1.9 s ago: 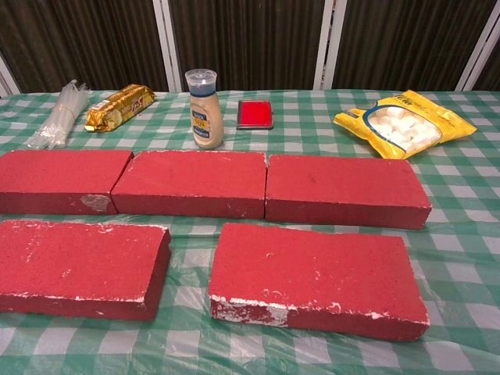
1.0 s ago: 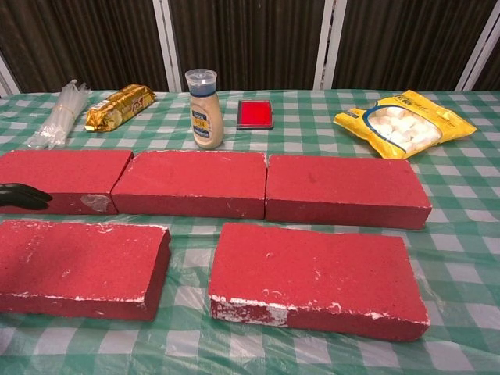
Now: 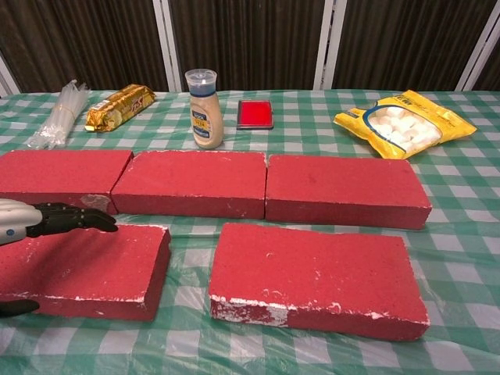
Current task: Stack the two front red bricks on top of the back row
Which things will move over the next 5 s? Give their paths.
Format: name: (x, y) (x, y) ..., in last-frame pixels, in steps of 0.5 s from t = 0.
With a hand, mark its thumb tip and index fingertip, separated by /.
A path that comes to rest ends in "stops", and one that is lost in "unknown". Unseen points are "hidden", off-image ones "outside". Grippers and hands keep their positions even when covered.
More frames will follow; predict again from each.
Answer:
red brick with scuffed edges: (62, 268) (62, 266) (61, 265) (60, 264) (61, 259) (59, 255) (57, 255) (52, 242) (55, 202) (90, 161) (112, 144)
left robot hand: (40, 305)/(118, 229) (42, 296)/(114, 225) (38, 292)/(110, 225) (33, 292)/(107, 227) (33, 288)/(108, 224) (34, 285)/(108, 220) (32, 284)/(106, 218) (22, 275)/(98, 204) (22, 235)/(96, 161) (64, 186)/(125, 124) (96, 162)/(144, 111)

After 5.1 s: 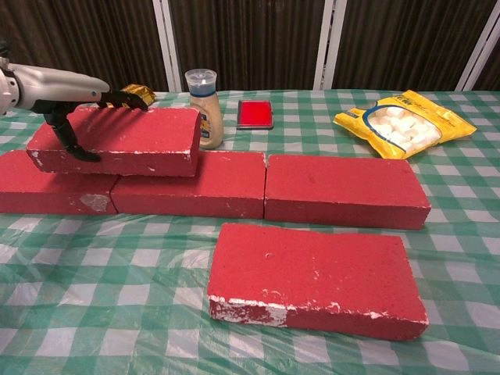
red brick with scuffed edges: (116, 141) (121, 151) (118, 158) (116, 159) (118, 158) stops
left robot hand: (101, 159)/(147, 109) (106, 168)/(153, 120) (104, 175)/(150, 128) (102, 177)/(148, 129) (105, 174)/(151, 127) (105, 177)/(151, 127) (108, 174)/(155, 122) (32, 180)/(87, 105) (0, 230)/(8, 151) (0, 236)/(13, 156) (0, 235)/(8, 155)
right robot hand: outside outside outside outside outside outside outside (498, 262)/(484, 147) (442, 323)/(377, 187) (361, 322)/(320, 206) (336, 325)/(303, 220)

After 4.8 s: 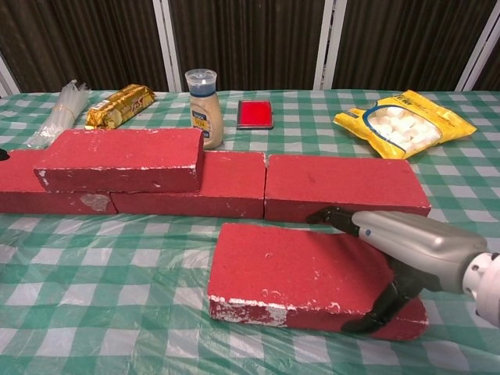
red brick with large white chipped corner: (316, 280) (316, 279) (312, 270) (309, 171) (317, 116) (300, 133) (297, 149) (299, 153) (294, 158) (289, 160) (287, 161)
right robot hand: (341, 328)/(306, 220) (329, 321)/(298, 220) (320, 309)/(300, 217) (327, 210)/(295, 116) (328, 142)/(306, 68) (312, 152)/(288, 96) (310, 168)/(283, 114) (311, 174)/(286, 117) (305, 179)/(281, 121) (299, 182)/(278, 124) (297, 183)/(277, 125)

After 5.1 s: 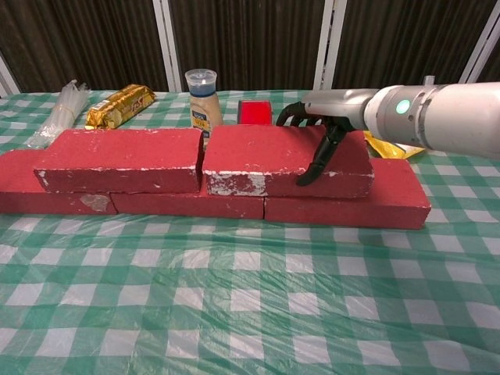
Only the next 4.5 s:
red brick with large white chipped corner: (287, 162) (287, 162) (287, 164) (289, 167) (289, 167) (289, 167) (289, 167) (289, 167) (280, 167) (271, 168)
right robot hand: (296, 183)/(277, 126) (296, 184)/(277, 127) (297, 186)/(277, 123) (301, 189)/(279, 126) (301, 180)/(284, 118) (364, 150)/(342, 74) (407, 180)/(378, 112) (416, 218)/(384, 162) (393, 223)/(364, 167) (385, 224)/(354, 166)

